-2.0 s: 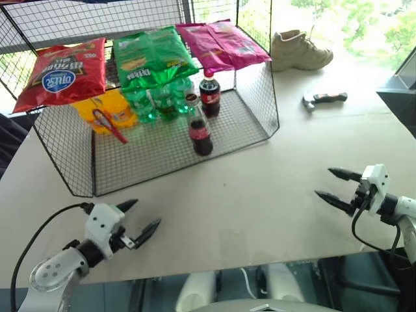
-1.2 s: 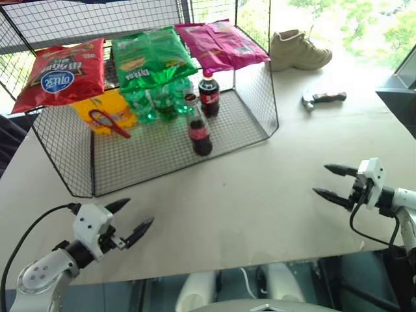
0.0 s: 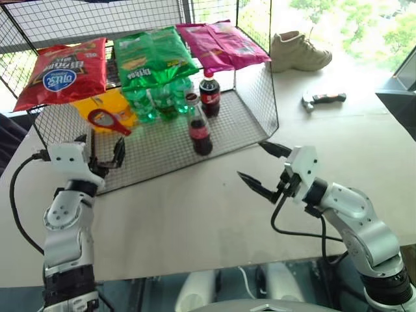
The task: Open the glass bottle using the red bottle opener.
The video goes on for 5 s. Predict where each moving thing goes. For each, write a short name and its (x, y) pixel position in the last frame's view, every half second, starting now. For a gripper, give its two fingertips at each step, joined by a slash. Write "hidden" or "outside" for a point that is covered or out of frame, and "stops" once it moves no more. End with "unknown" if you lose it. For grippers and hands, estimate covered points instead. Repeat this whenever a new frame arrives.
red bottle opener: (107, 121) (104, 122) (102, 123) (100, 121) (166, 140) (213, 157) (216, 164) (220, 171) (228, 171) (254, 145) (271, 130)
left gripper: (85, 135)/(122, 136) (93, 123)/(132, 125) (95, 125)/(120, 122) (106, 119)/(113, 118) (174, 142)/(178, 143) (222, 160)/(225, 161) (225, 167)/(230, 170) (228, 173)/(233, 177) (219, 168)/(231, 178) (189, 149)/(207, 159) (174, 130)/(197, 140)
right gripper: (258, 143)/(237, 172) (255, 148)/(235, 181) (254, 149)/(235, 183) (254, 148)/(235, 183) (252, 153)/(236, 183) (220, 183)/(211, 207) (219, 189)/(211, 206) (219, 194)/(215, 204) (225, 193)/(223, 198) (249, 161)/(246, 165) (264, 143)/(261, 146)

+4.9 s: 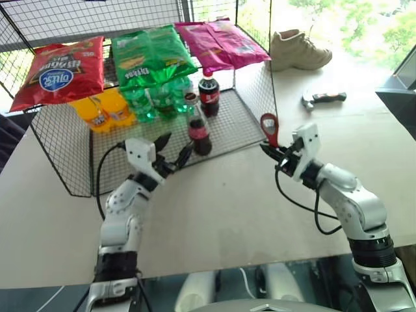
red bottle opener: (270, 129) (273, 133) (273, 133) (275, 133) (274, 132) (274, 132) (273, 132) (251, 124) (230, 127) (222, 130) (218, 132)
glass cola bottle: (198, 128) (198, 128) (202, 129) (210, 146) (215, 155) (215, 155) (215, 155) (215, 155) (215, 155) (214, 156) (212, 157)
red metal bottle cap: (190, 96) (190, 96) (195, 97) (207, 116) (216, 128) (215, 128) (215, 127) (215, 129) (214, 129) (212, 130) (208, 132)
left gripper: (171, 133)/(194, 142) (187, 120)/(209, 133) (198, 120)/(220, 131) (210, 136)/(233, 147) (213, 141)/(241, 159) (212, 131)/(241, 152) (213, 132)/(238, 146) (213, 133)/(237, 145) (213, 133)/(237, 144) (211, 134)/(236, 145) (208, 136)/(233, 145)
right gripper: (263, 142)/(260, 145) (267, 145)/(263, 148) (267, 144)/(264, 147) (268, 144)/(265, 146) (267, 143)/(264, 145) (267, 142)/(264, 145) (266, 143)/(263, 146) (250, 132)/(245, 136) (235, 124)/(232, 131) (227, 121)/(227, 128) (224, 121)/(224, 128)

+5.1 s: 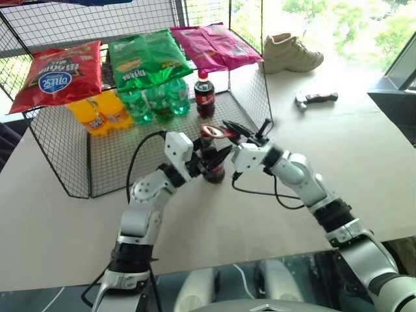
red bottle opener: (218, 132) (219, 130) (222, 128) (223, 127) (223, 126) (223, 125) (220, 123) (223, 128) stops
right gripper: (223, 121)/(224, 128) (224, 116)/(224, 123) (225, 112)/(224, 118) (226, 109)/(225, 115) (226, 107)/(225, 113) (226, 104)/(225, 110) (222, 104)/(222, 110) (226, 115)/(226, 122) (225, 118)/(225, 124) (223, 116)/(223, 123) (223, 113)/(222, 120)

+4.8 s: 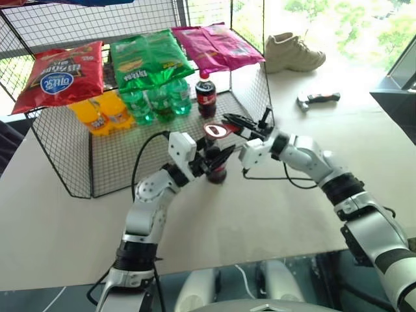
red bottle opener: (220, 130) (220, 128) (221, 125) (224, 122) (227, 114) (232, 107) (234, 106) stops
red metal bottle cap: (212, 131) (212, 130) (214, 129) (217, 127) hidden hidden (224, 271) hidden hidden hidden hidden
left gripper: (211, 135)/(235, 146) (211, 134)/(235, 144) (212, 134)/(236, 144) (214, 133)/(238, 145) (215, 134)/(239, 146) (215, 135)/(239, 147) (218, 141)/(243, 157) (216, 145)/(244, 163) (213, 146)/(241, 162) (210, 145)/(239, 162) (207, 148)/(235, 165)
right gripper: (223, 114)/(222, 121) (223, 112)/(222, 118) (223, 106)/(222, 112) (225, 98)/(225, 105) (229, 90)/(228, 96) (234, 84)/(233, 91) (237, 86)/(236, 92) (238, 86)/(237, 93) (239, 87)/(238, 93) stops

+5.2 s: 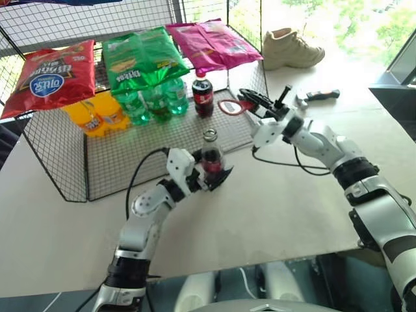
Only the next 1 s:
red bottle opener: (236, 107) (249, 138) (261, 164)
left gripper: (206, 149)/(233, 166) (191, 170)/(215, 188) (166, 180)/(189, 196)
right gripper: (240, 90)/(238, 96) (250, 134)/(247, 139) (257, 174)/(254, 178)

